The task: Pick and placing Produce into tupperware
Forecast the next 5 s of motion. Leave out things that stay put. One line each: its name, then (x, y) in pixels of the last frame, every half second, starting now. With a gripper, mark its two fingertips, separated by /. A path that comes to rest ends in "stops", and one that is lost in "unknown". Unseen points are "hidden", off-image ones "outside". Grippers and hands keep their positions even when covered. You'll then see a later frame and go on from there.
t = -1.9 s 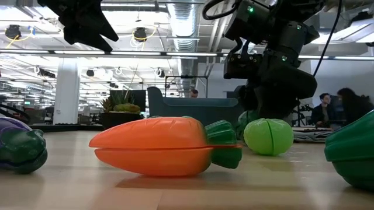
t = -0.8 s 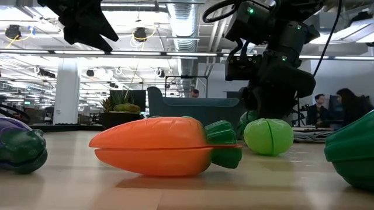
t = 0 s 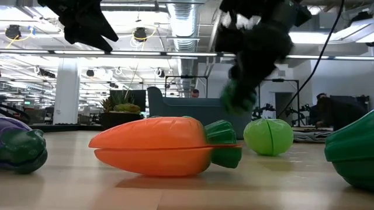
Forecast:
dark green toy vegetable: (237, 97) (228, 56) (222, 25) (226, 40) (227, 50) (221, 65) (209, 87) (198, 93) (188, 100) (183, 102) (182, 102)
robot's right gripper: (235, 102)/(230, 108) (212, 36)/(213, 53) (211, 18)/(214, 34) (215, 38)/(220, 49) (221, 56)/(228, 64) (210, 63)/(218, 71) (197, 87)/(207, 93) (173, 90)/(185, 97) (169, 99)/(181, 106) (170, 103)/(182, 109) (166, 100)/(179, 108)

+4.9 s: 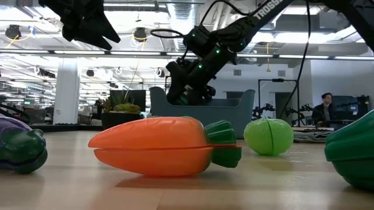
robot's left gripper: (112, 48)/(120, 42) (112, 49)/(119, 42) (112, 49)/(119, 42) (114, 48)/(119, 40) (113, 49)/(108, 34) (73, 58)/(31, 19) (58, 97)/outside (44, 136)/outside (38, 141)/outside (46, 141)/outside (37, 145)/outside
robot's right gripper: (167, 101)/(179, 108) (164, 99)/(179, 107) (180, 76)/(191, 85) (212, 52)/(216, 68) outside/(249, 24) outside/(280, 24) outside/(289, 31) outside/(302, 23) outside/(306, 23) outside/(307, 26) outside/(307, 26)

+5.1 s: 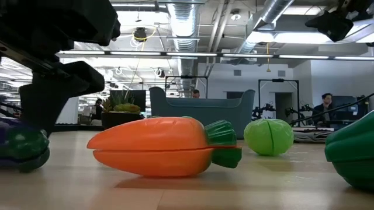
purple toy eggplant: (19, 145) (19, 145) (26, 143) (79, 98) (131, 53) (157, 37) (179, 32) (189, 70) (196, 99) hidden hidden
robot's left gripper: (32, 151)/outside (36, 164)/outside (23, 164)/outside (69, 135)/(47, 132) (136, 69)/(132, 61) (167, 19)/(170, 12) (182, 40)/(186, 38) (199, 71)/(202, 69) (197, 107)/(201, 106) (196, 107)/(200, 106) (195, 108)/(200, 107)
robot's right gripper: outside/(307, 26) outside/(307, 26) outside/(307, 27) outside/(306, 27) outside/(306, 27) outside/(306, 27) outside/(306, 28) (317, 1)/(306, 30) (316, 3)/(306, 32) (314, 5)/(305, 33) (314, 6)/(306, 34)

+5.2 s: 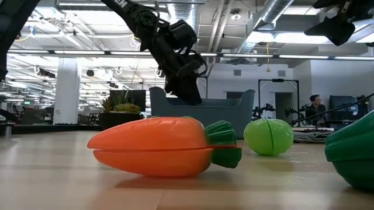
robot's left gripper: (196, 106)/(201, 104) (204, 79)/(208, 76) (193, 76)/(193, 70) (190, 65)/(189, 58) (163, 76)/(163, 72) (149, 71)/(155, 60) (147, 85)/(159, 68) (149, 103)/(159, 87) (150, 121)/(160, 111) (152, 144)/(165, 140) (156, 146)/(169, 144)

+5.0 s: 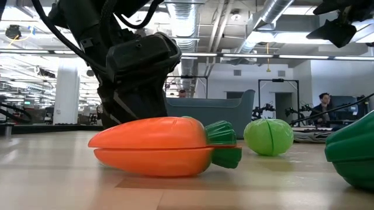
red toy tomato: hidden hidden hidden (186, 96) (201, 62) (191, 62) (181, 77) (180, 91) hidden hidden hidden
robot's left gripper: (156, 146)/(169, 144) (158, 146)/(167, 144) (160, 145)/(169, 143) (186, 115)/(195, 109) (203, 65)/(212, 58) (192, 71)/(198, 70) (180, 84)/(187, 83) (179, 102)/(186, 101) (181, 101)/(189, 100) (181, 100)/(192, 98) (204, 73)/(208, 62)
robot's right gripper: (315, 14)/(308, 39) (316, 17)/(309, 41) (316, 17)/(308, 41) (316, 16)/(308, 41) (316, 16)/(309, 41) (316, 16)/(309, 41) (313, 18)/(308, 42) (310, 26)/(306, 49) (305, 38)/(303, 62) (306, 35)/(302, 59) (313, 20)/(305, 50)

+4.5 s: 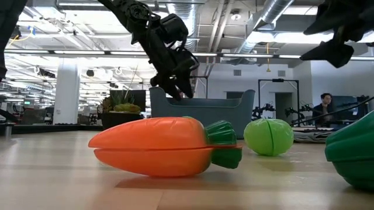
orange toy carrot: (167, 146) (167, 146) (167, 146) (167, 146) (167, 146) (167, 146) (167, 146) (169, 147) (177, 146) (178, 146) (173, 146)
robot's left gripper: (181, 100)/(192, 98) (204, 73)/(208, 62) (183, 65)/(178, 46) (166, 42)/(159, 10) (154, 57)/(151, 15) (154, 64)/(155, 15) (177, 82)/(192, 32) (157, 136)/(165, 127) (163, 144)/(171, 144) (174, 148)/(181, 151) (182, 164)/(194, 172)
robot's right gripper: (306, 35)/(302, 59) (313, 20)/(305, 50) (319, 24)/(309, 55) (322, 22)/(310, 54) (325, 11)/(312, 47) outside/(311, 38) outside/(327, 27) outside/(343, 11) outside/(343, 9) outside/(343, 11) outside/(344, 15)

